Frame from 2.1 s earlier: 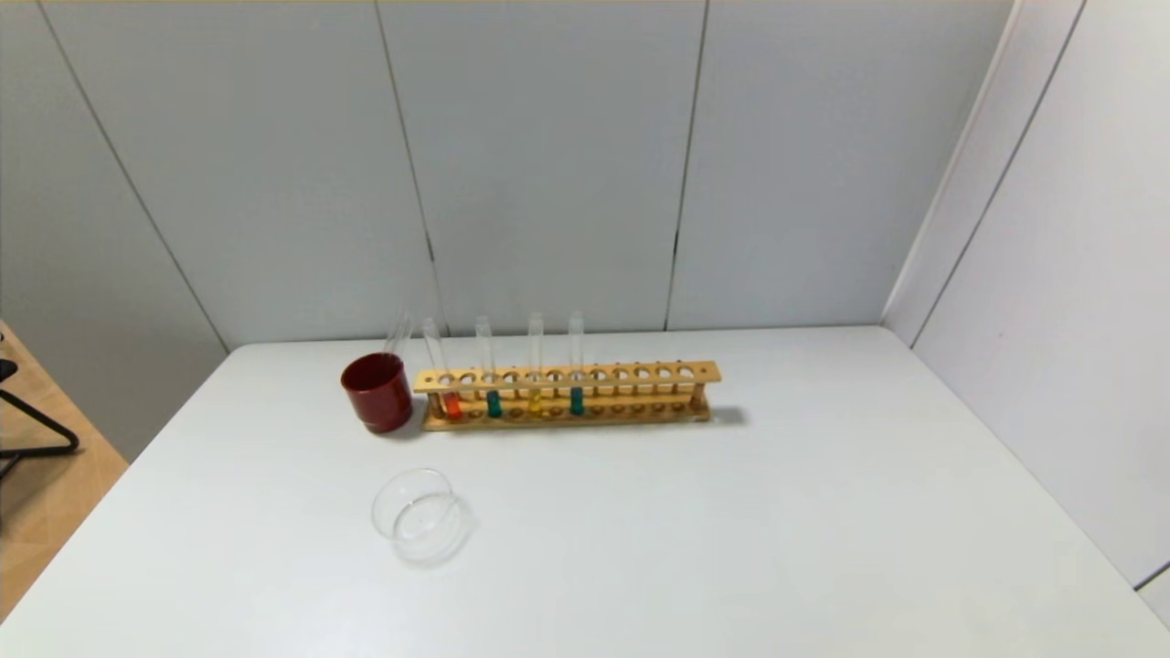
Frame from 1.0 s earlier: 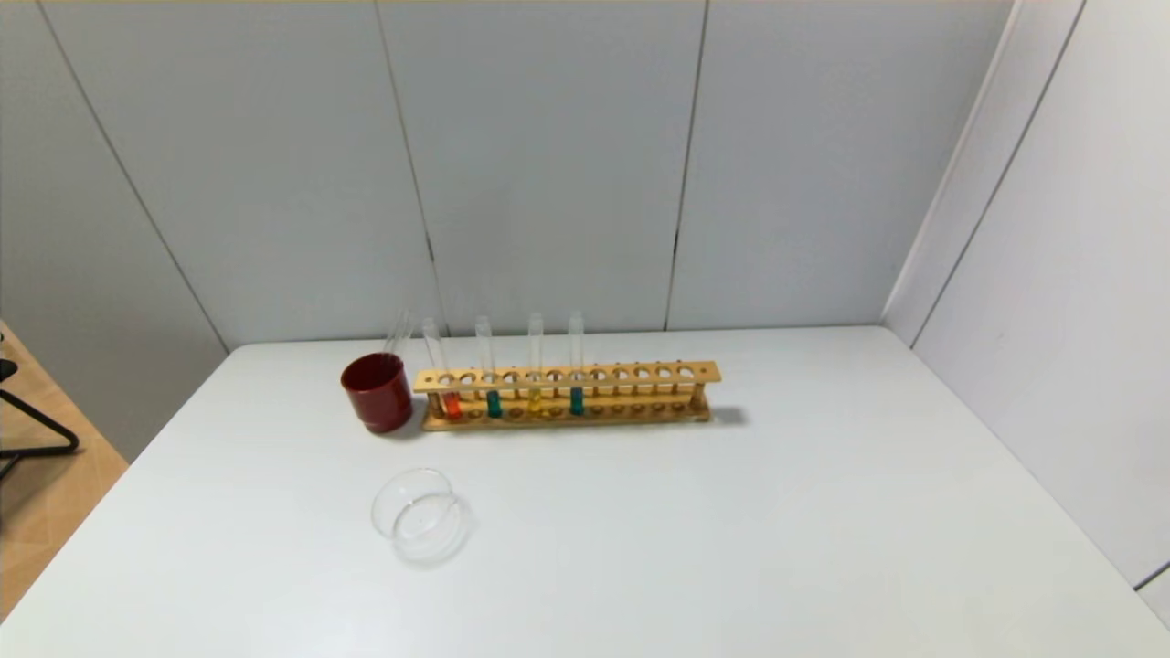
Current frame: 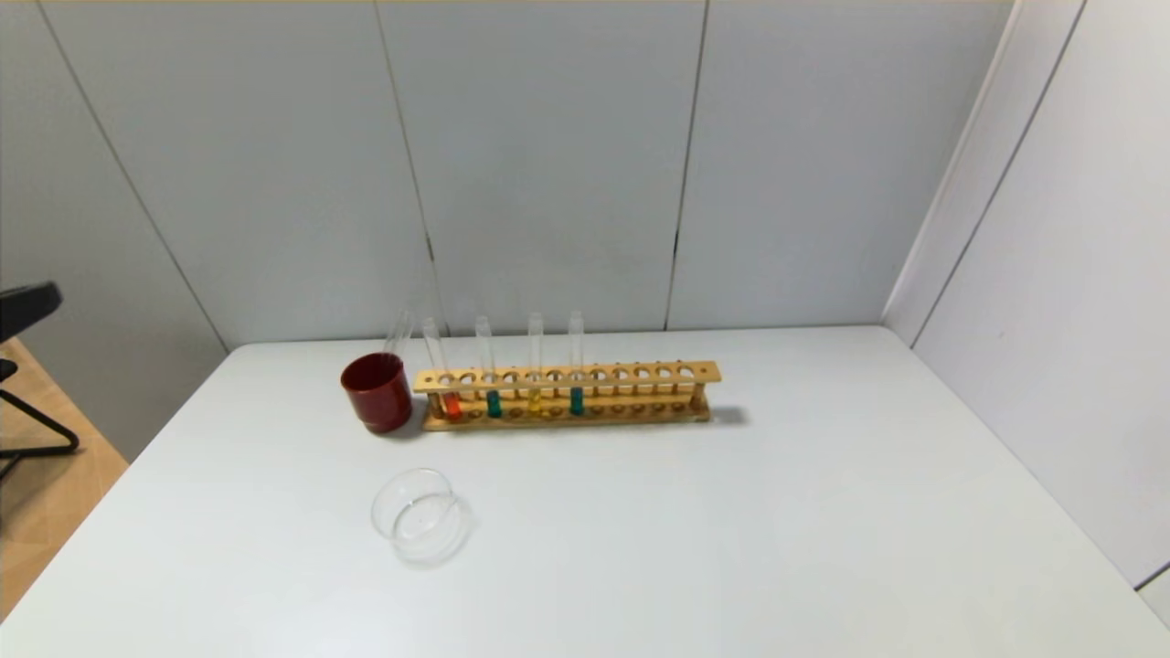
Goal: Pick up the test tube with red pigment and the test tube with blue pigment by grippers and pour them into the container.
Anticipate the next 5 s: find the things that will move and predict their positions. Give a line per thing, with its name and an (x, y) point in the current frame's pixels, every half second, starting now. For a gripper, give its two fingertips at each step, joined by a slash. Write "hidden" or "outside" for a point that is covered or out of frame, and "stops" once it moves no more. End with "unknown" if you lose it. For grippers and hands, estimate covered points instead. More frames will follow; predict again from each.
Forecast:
robot's left gripper: outside/(35, 284) (168, 275)/(273, 280) (258, 308)/(347, 314) (334, 333)/(411, 341) (367, 346)/(438, 354) (383, 352)/(451, 358) (396, 354)/(461, 360) (404, 346)/(468, 350) (409, 349)/(469, 353) (434, 353)/(453, 354) (438, 353)/(448, 354)

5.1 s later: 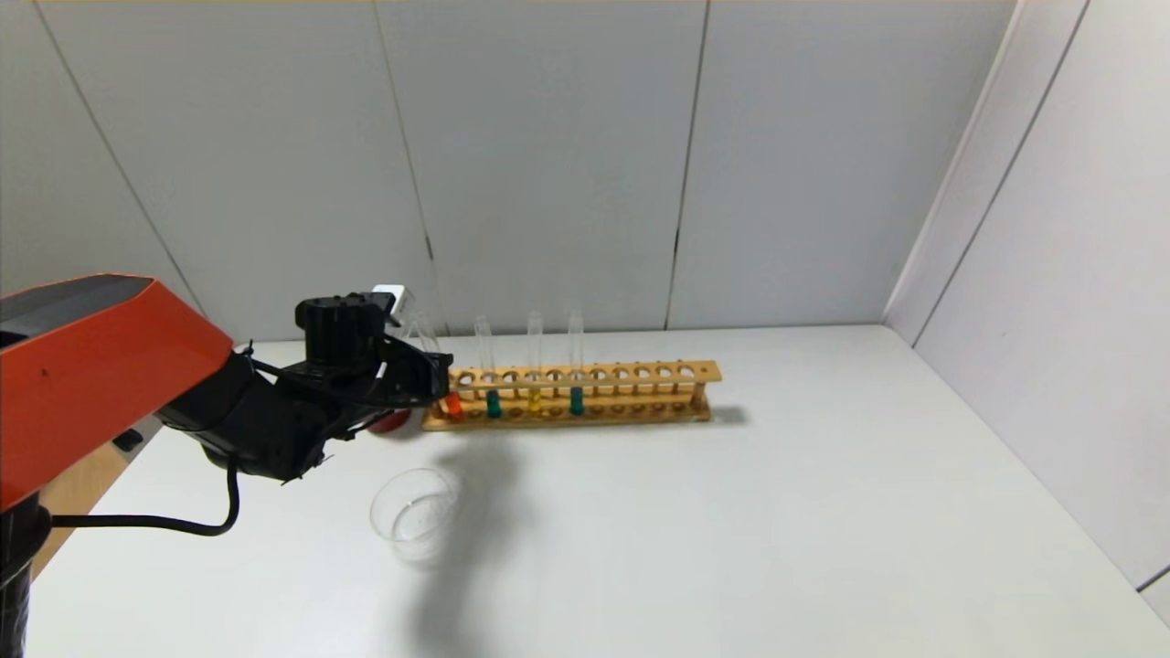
test tube with red pigment: (439, 369) (411, 321) (383, 273) (348, 250) (306, 266) (283, 286) (283, 303) (283, 320) (287, 330) (292, 337) (297, 344)
robot's left gripper: (438, 353)/(448, 353) (422, 298)/(433, 299) (395, 228)/(407, 229) (351, 221)/(364, 223) (303, 250)/(318, 254) (295, 250)/(309, 258) (288, 269)/(298, 282) (294, 303)/(301, 318) (298, 310)/(303, 326) (298, 318)/(304, 334) (303, 327)/(309, 343)

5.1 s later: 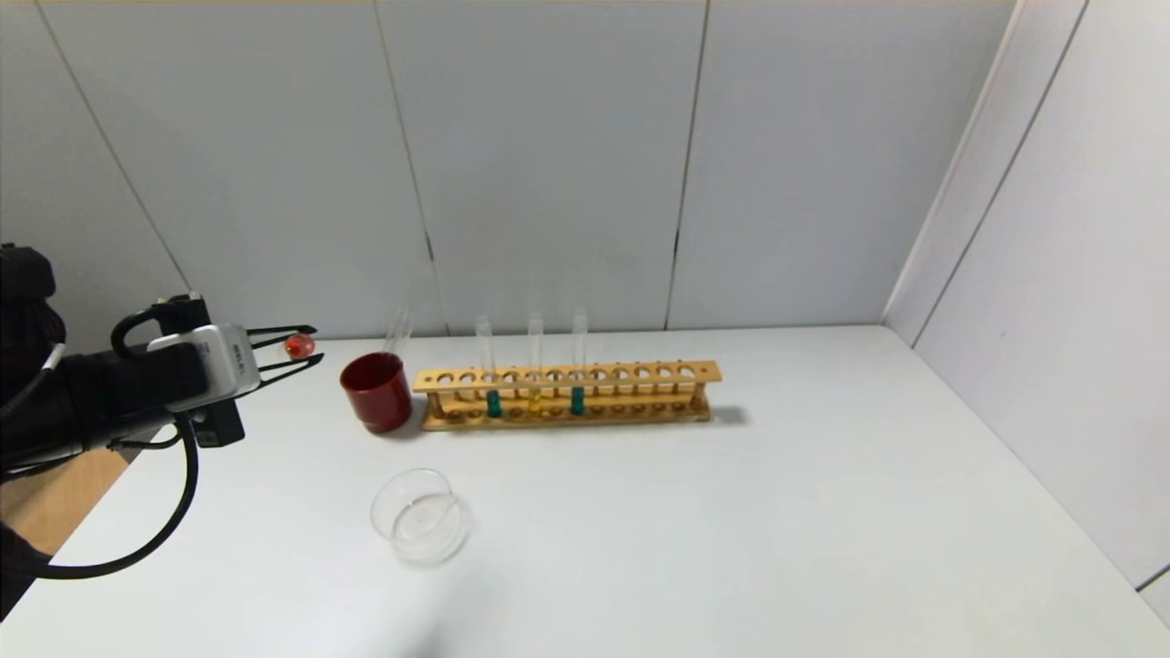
test tube with red pigment: (298, 345) (309, 352) (320, 359) (325, 372) (327, 379) (337, 385) (345, 391) (342, 389) (342, 388) (346, 389) (352, 392)
robot's left gripper: (305, 329)/(310, 345) (317, 332)/(322, 347) (330, 341)/(334, 355) (337, 356)/(339, 370) (338, 361)/(339, 374) (352, 376)/(353, 388) (358, 379)/(358, 391) (356, 377)/(355, 389) (354, 375)/(353, 387) (363, 378)/(362, 389) (364, 382)/(362, 393)

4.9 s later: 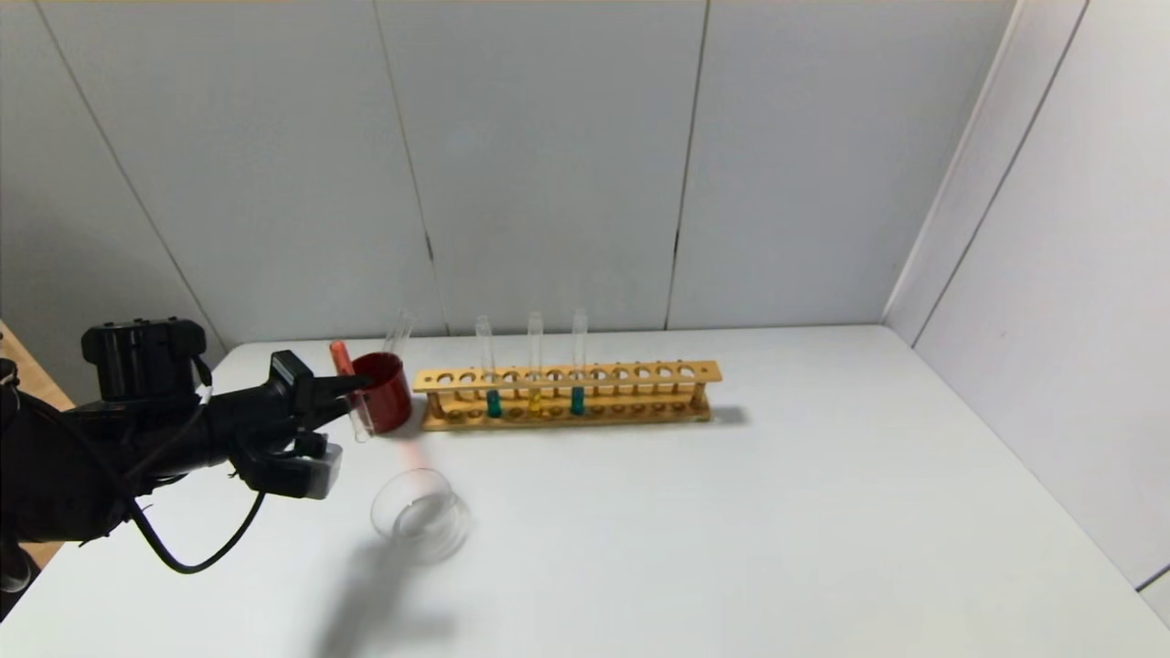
test tube with red pigment: (351, 391) (355, 397) (358, 406) (359, 406) (361, 408) (364, 408) (365, 404) (369, 398) (369, 389) (365, 373) (360, 358)
robot's left gripper: (365, 381)/(363, 392) (369, 393)/(367, 404) (372, 399)/(369, 409) (372, 399)/(369, 409) (373, 400)/(369, 410) (378, 403)/(374, 413) (380, 398)/(375, 408) (385, 395)/(380, 404) (383, 381)/(378, 389) (378, 370)/(371, 378) (374, 353)/(368, 361)

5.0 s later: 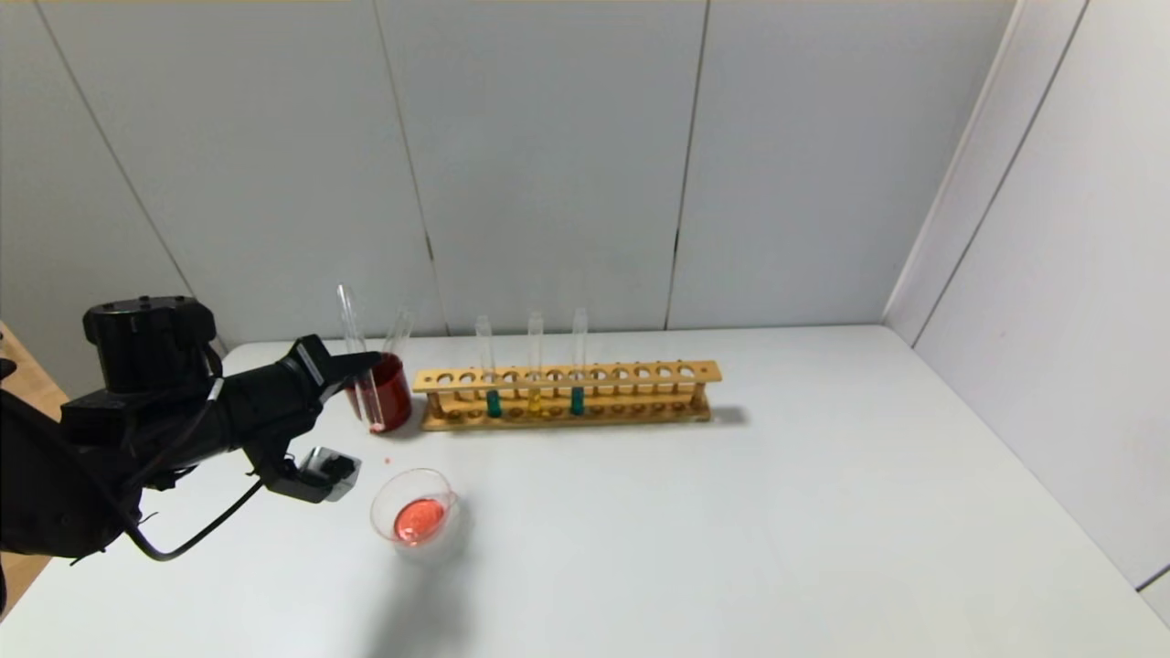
test tube with red pigment: (360, 358) (344, 370) (327, 382) (303, 318) (263, 239) (288, 264) (313, 288) (339, 313) (350, 336) (357, 359) (358, 364)
robot's left gripper: (374, 353)/(368, 361) (369, 345)/(363, 352) (338, 370)/(335, 381) (296, 308)/(301, 321) (268, 220)/(281, 227) (284, 250)/(298, 250) (322, 263)/(334, 263) (339, 294)/(350, 295) (347, 310)/(362, 310) (330, 320)/(387, 324) (299, 266)/(373, 273)

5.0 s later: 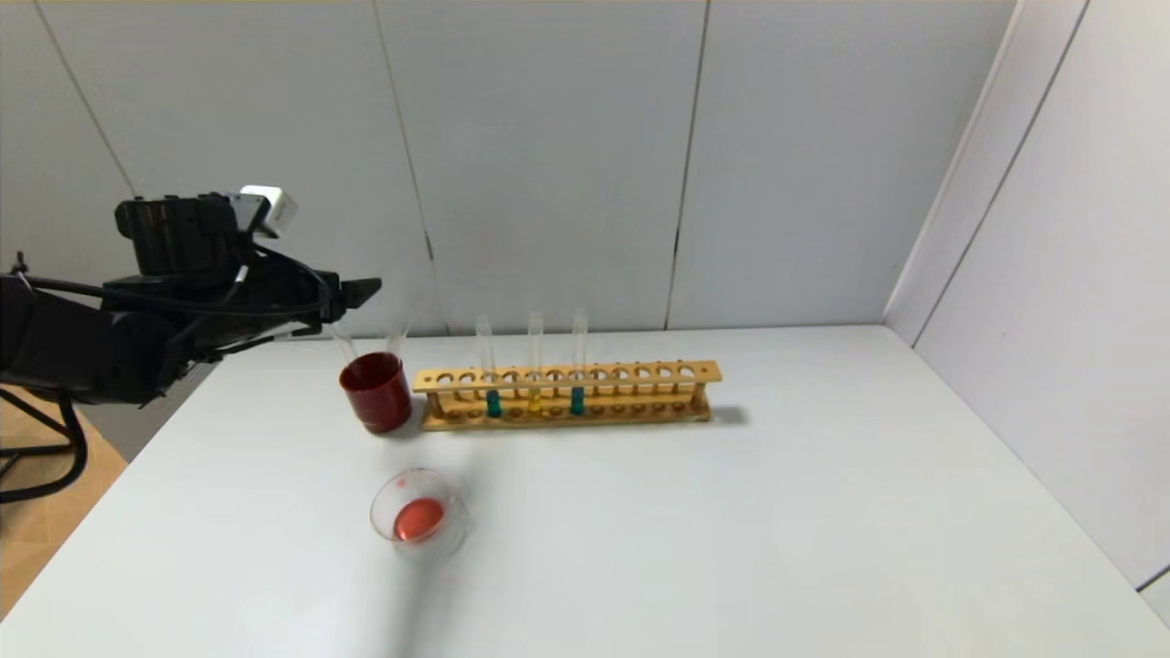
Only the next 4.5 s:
robot's left gripper: (299, 266)/(373, 273) (294, 266)/(377, 282) (335, 320)/(416, 348) (390, 327)/(465, 356) (418, 337)/(487, 364) (435, 337)/(500, 362) (446, 334)/(510, 357) (454, 336)/(515, 357) (469, 343)/(509, 356) (488, 342)/(498, 345)

